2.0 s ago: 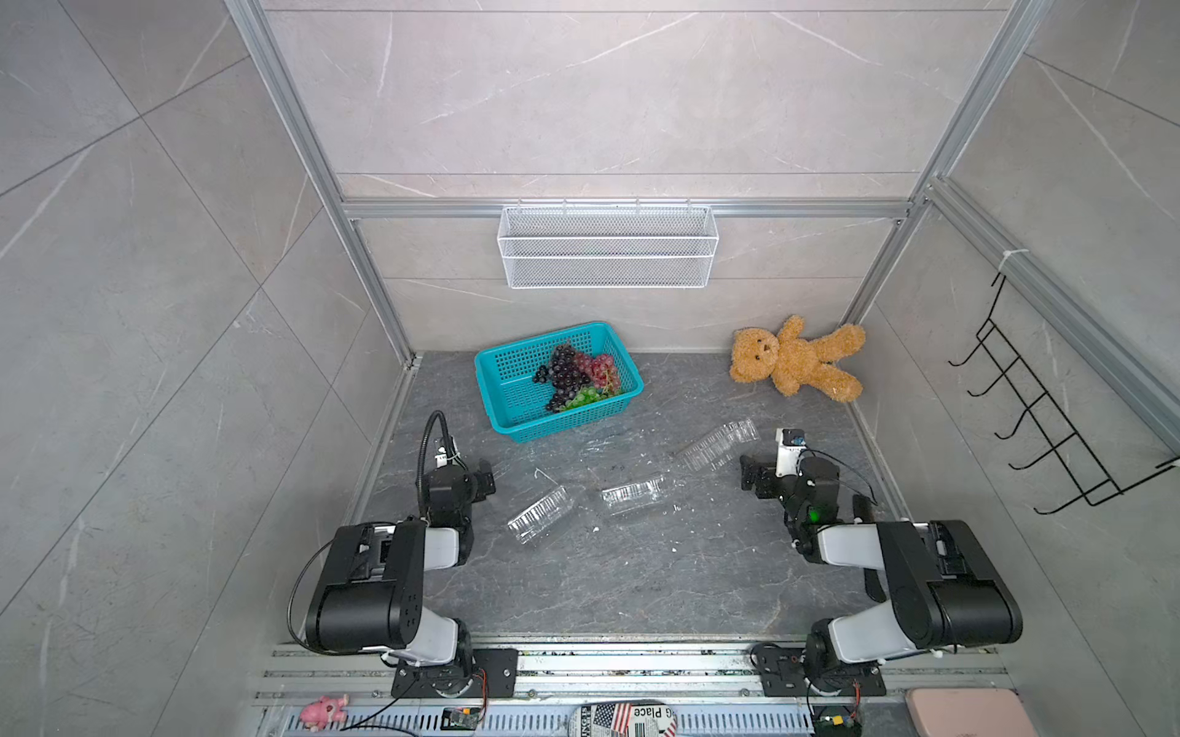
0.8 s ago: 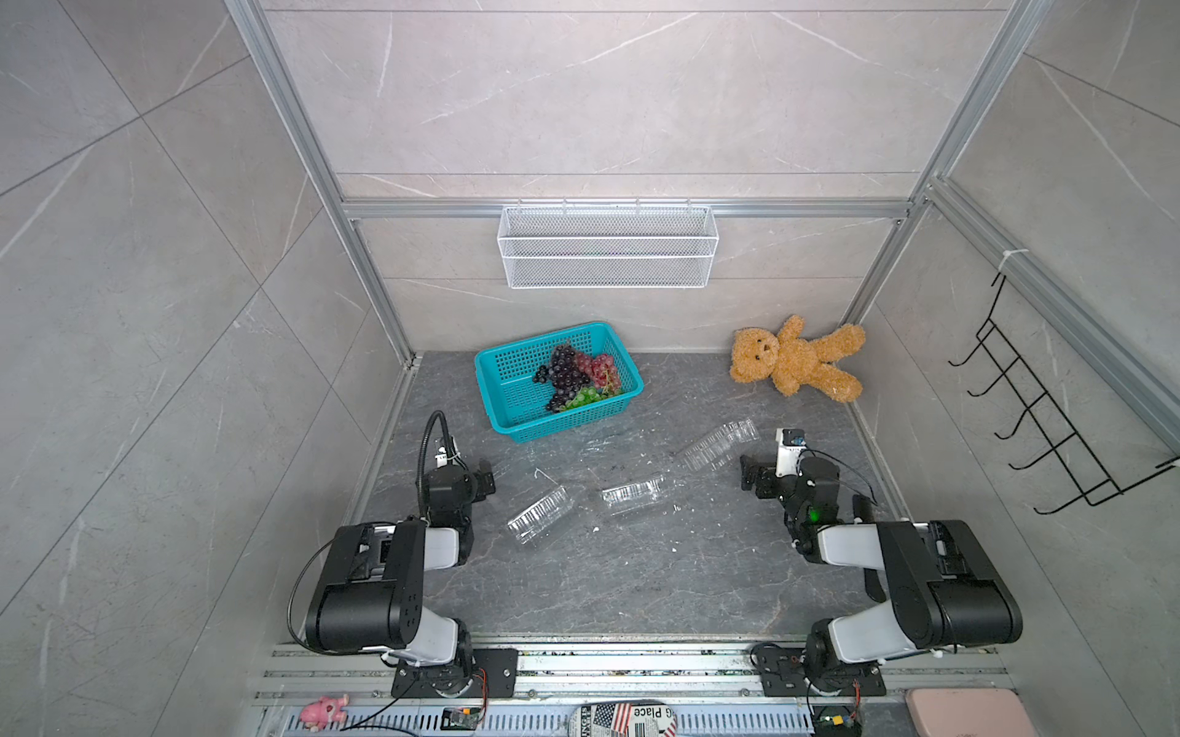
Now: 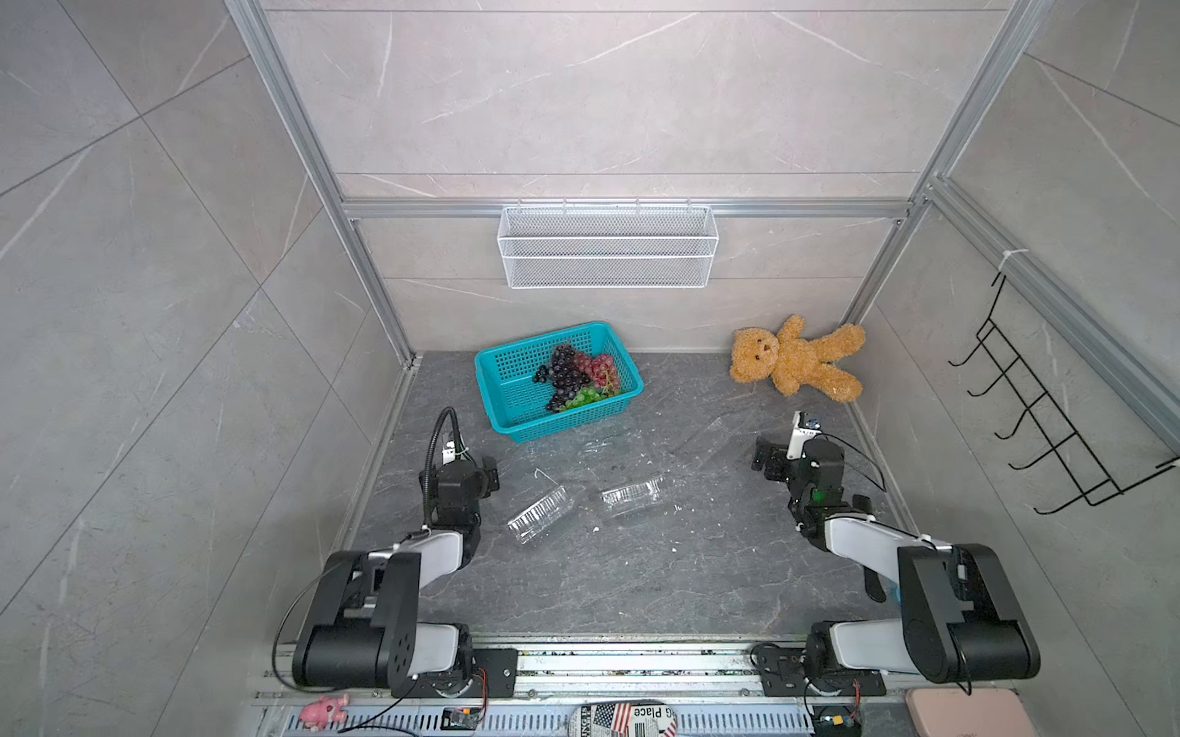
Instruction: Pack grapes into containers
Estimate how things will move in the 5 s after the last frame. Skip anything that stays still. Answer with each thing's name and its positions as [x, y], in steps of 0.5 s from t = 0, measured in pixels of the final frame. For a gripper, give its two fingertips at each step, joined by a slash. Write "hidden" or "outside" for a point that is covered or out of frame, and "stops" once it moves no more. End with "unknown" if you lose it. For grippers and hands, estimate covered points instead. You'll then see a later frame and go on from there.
clear plastic clamshell container: [710, 437] [710, 437] [710, 437] [710, 437] [710, 437] [710, 437] [711, 438] [717, 447] [732, 466] stops
robot's left gripper: [434, 468]/[481, 458] [427, 472]/[471, 446] [439, 487]/[478, 455] [469, 479]/[505, 448] [553, 455]/[595, 438] [604, 447]/[645, 435] [621, 443]/[661, 430] [631, 440]/[671, 428] [643, 447]/[682, 436] [647, 450]/[687, 440] [655, 448]/[694, 438]
robot's right gripper: [758, 440]/[803, 446] [798, 444]/[843, 471] [791, 457]/[836, 484] [788, 445]/[833, 470] [737, 404]/[775, 412] [737, 442]/[770, 445] [752, 459]/[792, 464] [748, 410]/[786, 410] [764, 464]/[786, 465] [761, 479]/[784, 482] [752, 474]/[781, 486]

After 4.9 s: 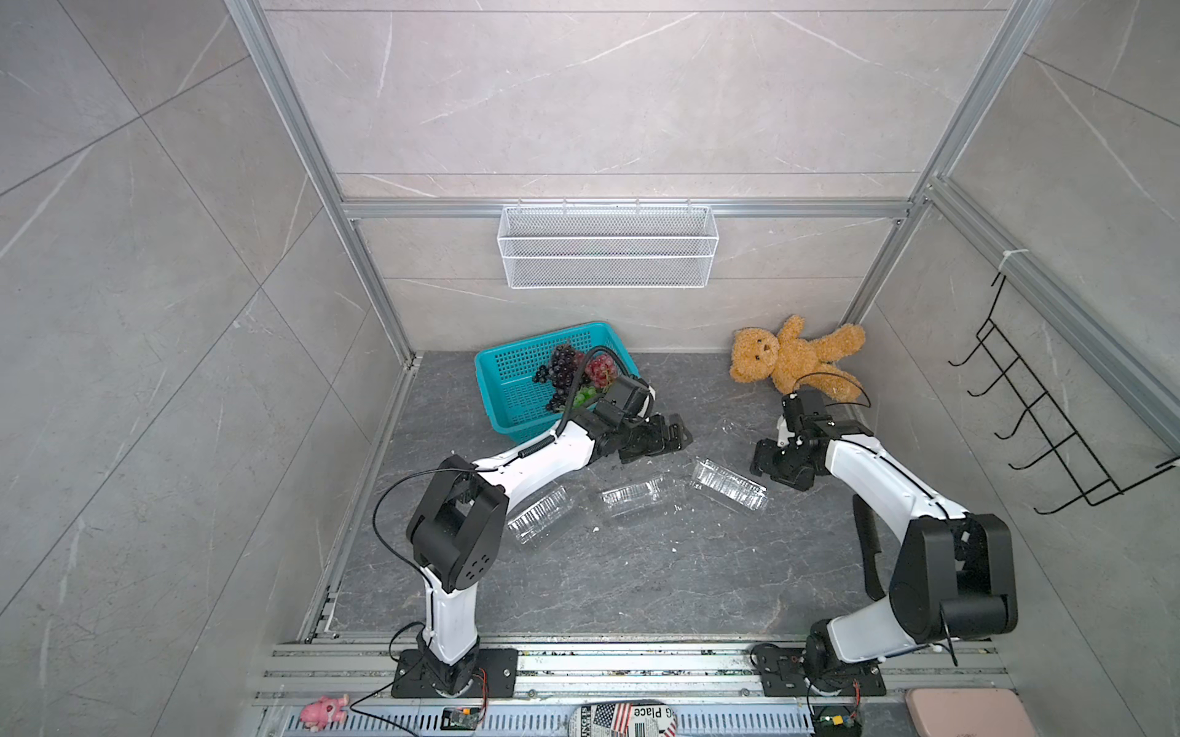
clear plastic clamshell container: [736, 472] [736, 472] [730, 472] [737, 448] [744, 424] [747, 414] stops
clear plastic clamshell container: [627, 481] [627, 481] [629, 485] [629, 485] [629, 485] [629, 485] [629, 485] [629, 485] [627, 486] [633, 492] [655, 476]
robot's left gripper: [653, 450]/[692, 440] [667, 455]/[705, 445] [669, 460]/[708, 450] [668, 437]/[709, 430] [654, 433]/[694, 425] [654, 432]/[694, 425] [640, 427]/[682, 424] [581, 415]/[629, 413] [560, 469]/[602, 458] stops
robot's right gripper: [752, 469]/[781, 479] [750, 495]/[773, 509] [757, 498]/[759, 499] [784, 445]/[786, 446] [787, 431]/[789, 432] [777, 418]/[802, 423] [777, 399]/[822, 414] [750, 397]/[796, 409] [664, 479]/[694, 478] [668, 502]/[683, 502] [686, 474]/[689, 474]

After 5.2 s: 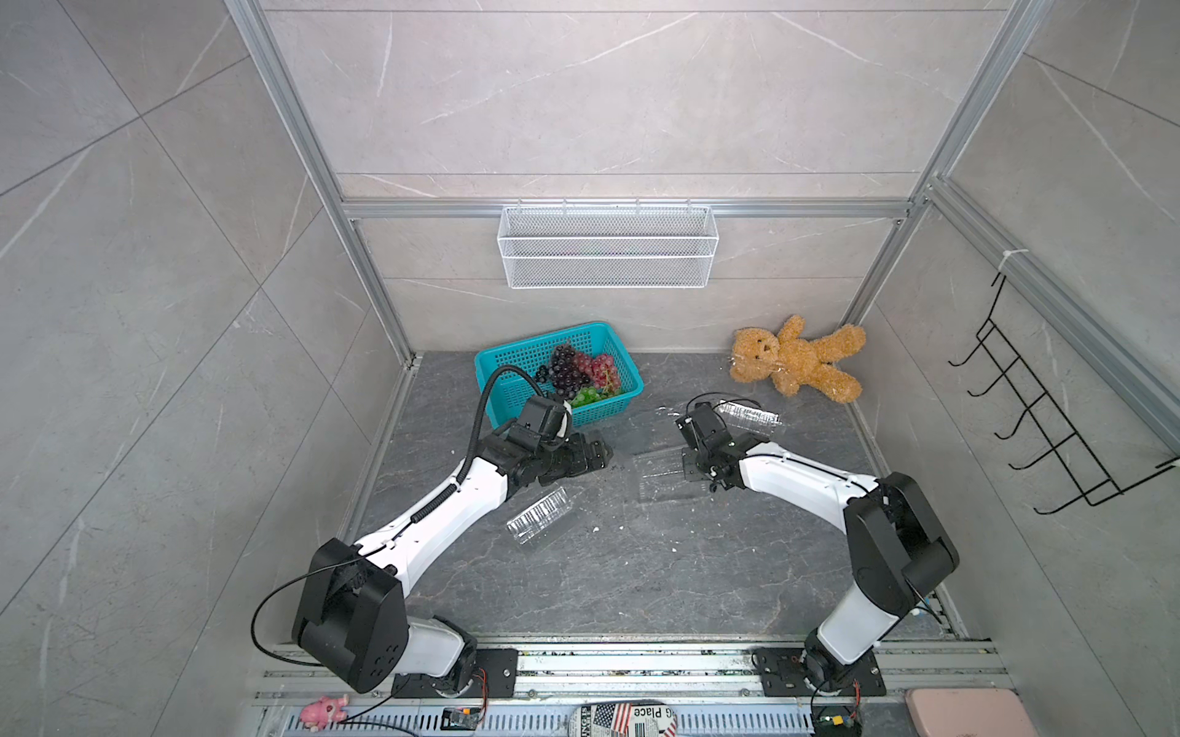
clear plastic clamshell container: [750, 409] [757, 409] [763, 411] [769, 415] [775, 419] stops
clear plastic clamshell container: [666, 462] [676, 448] [682, 445] [685, 449] stops
clear plastic clamshell container: [531, 503] [531, 503] [531, 503] [531, 503] [531, 503] [531, 503] [531, 503] [531, 503] [531, 503] [527, 501] [487, 455]
teal plastic basket: [559, 380] [559, 380] [559, 380] [559, 380] [559, 380] [574, 384] [586, 387] stops
green grape bunch: [588, 394] [588, 394] [588, 394] [588, 394] [588, 394] [602, 401] [612, 405] stops
dark purple grape bunch: [562, 374] [562, 374] [562, 374] [562, 374] [562, 374] [578, 378] [590, 381] stops
red grape bunch: [601, 372] [601, 372] [601, 372] [601, 372] [601, 372] [616, 377] [628, 381] stops
robot's left gripper: [570, 466]/[610, 453] [569, 461]/[608, 446] [528, 449]/[566, 429] [470, 442]/[495, 409] [493, 412]/[512, 380] [519, 412]/[541, 383] [493, 425]/[524, 397] [488, 527]/[522, 494] [478, 522]/[503, 495] [476, 505]/[482, 500] [433, 450]/[434, 449]
robot's right gripper: [703, 461]/[706, 461] [712, 453]/[735, 451] [669, 426]/[714, 422] [620, 387]/[658, 386] [621, 375]/[638, 374] [651, 396]/[664, 395] [633, 385]/[673, 383] [592, 434]/[633, 424] [592, 448]/[632, 437] stops

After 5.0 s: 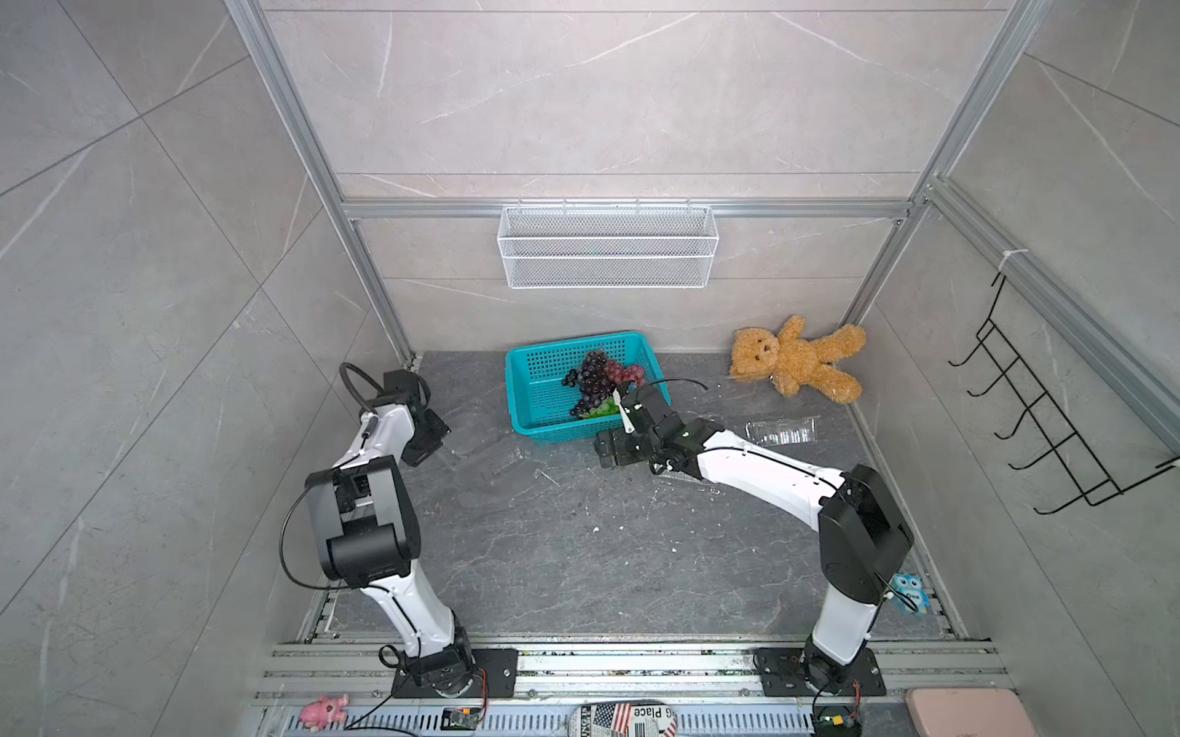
robot's left gripper: [433, 450]/[434, 449] [426, 431]/[439, 423] [421, 413]/[461, 389] [584, 419]/[626, 407] [636, 439]/[675, 425] [639, 465]/[676, 449] [651, 449]/[688, 431] [656, 428]/[692, 409] [635, 414]/[670, 393] [597, 425]/[632, 404] [590, 421]/[625, 401]
robot's right gripper: [596, 446]/[637, 436] [622, 426]/[665, 421] [704, 425]/[744, 432] [726, 466]/[753, 476] [723, 486]/[737, 492] [724, 495]/[726, 496] [734, 479]/[736, 480] [737, 464]/[739, 464] [722, 479]/[725, 480] [708, 470]/[719, 471] [701, 462]/[728, 466]

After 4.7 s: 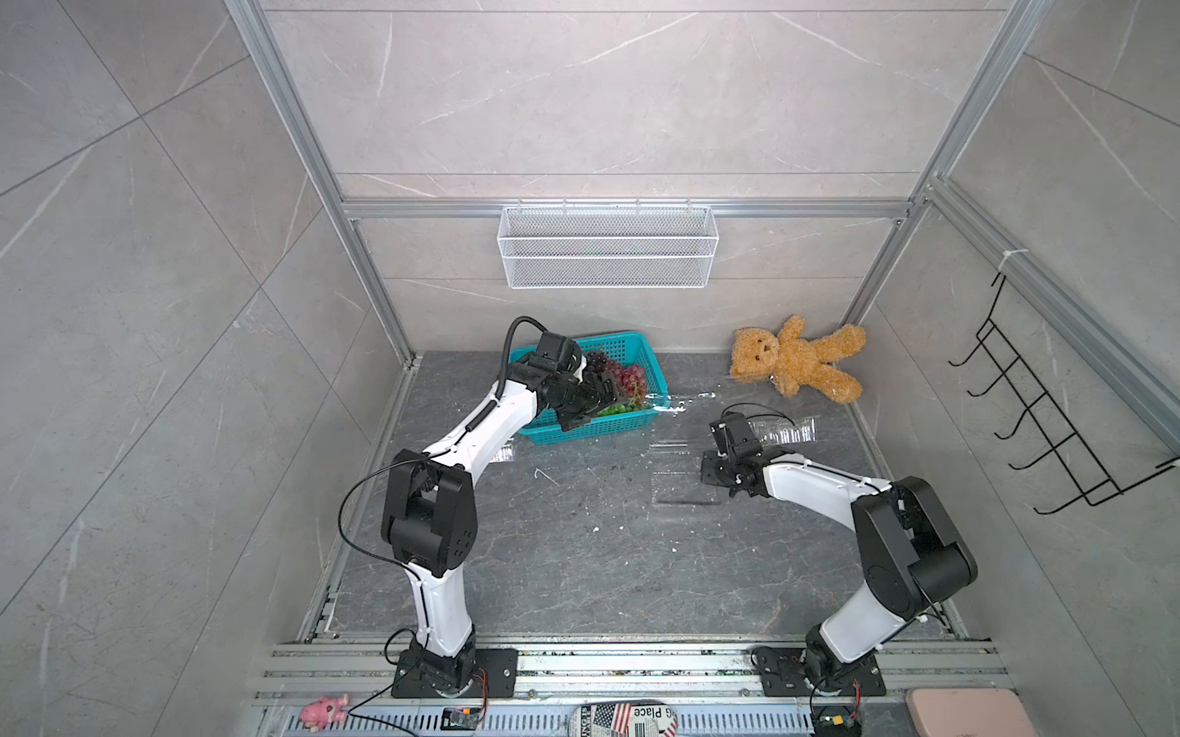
green grape bunch: [612, 405] [612, 405] [612, 405] [612, 405] [612, 407] [612, 407] [612, 407] [611, 407] [601, 399] [589, 388] [591, 378]
robot's left gripper: [592, 419]/[627, 399] [587, 414]/[623, 395] [578, 378]/[614, 365] [585, 396]/[611, 392] [593, 409]/[615, 406] [594, 401]/[617, 399] [599, 397]/[618, 398] [600, 401]/[612, 402] [602, 400]/[603, 400] [592, 364]/[593, 364] [592, 348]/[593, 348]
robot's right gripper: [706, 468]/[724, 470] [698, 458]/[735, 464] [692, 434]/[735, 441] [677, 402]/[719, 409] stops

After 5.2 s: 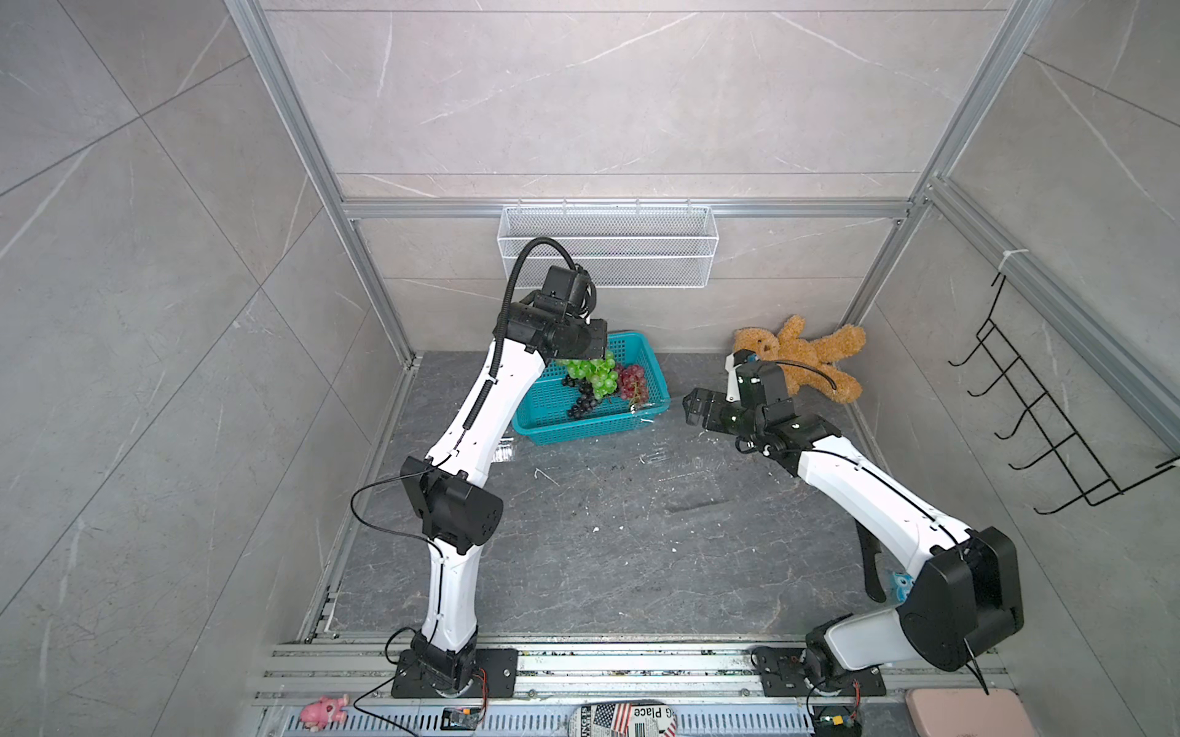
green grape bunch: [594, 374] [649, 411] [684, 451] [695, 467] [704, 485] [702, 489] [701, 492] [698, 494] stops
robot's left gripper: [596, 344]/[598, 344] [653, 380]/[654, 380] [687, 419]/[688, 419] [706, 442]/[707, 442] [704, 457]/[706, 457] [700, 464]/[703, 463] [684, 459]/[712, 458] [631, 425]/[674, 420] [612, 417]/[652, 407] [608, 402]/[646, 389] [610, 407]/[648, 395]
robot's right gripper: [685, 401]/[727, 410] [716, 423]/[758, 436] [730, 445]/[771, 461] [736, 454]/[776, 472] [732, 459]/[770, 477] [730, 459]/[768, 476] [728, 460]/[765, 477] [725, 475]/[745, 485] [716, 478]/[729, 485] [714, 475]/[720, 479] [721, 469]/[724, 471]

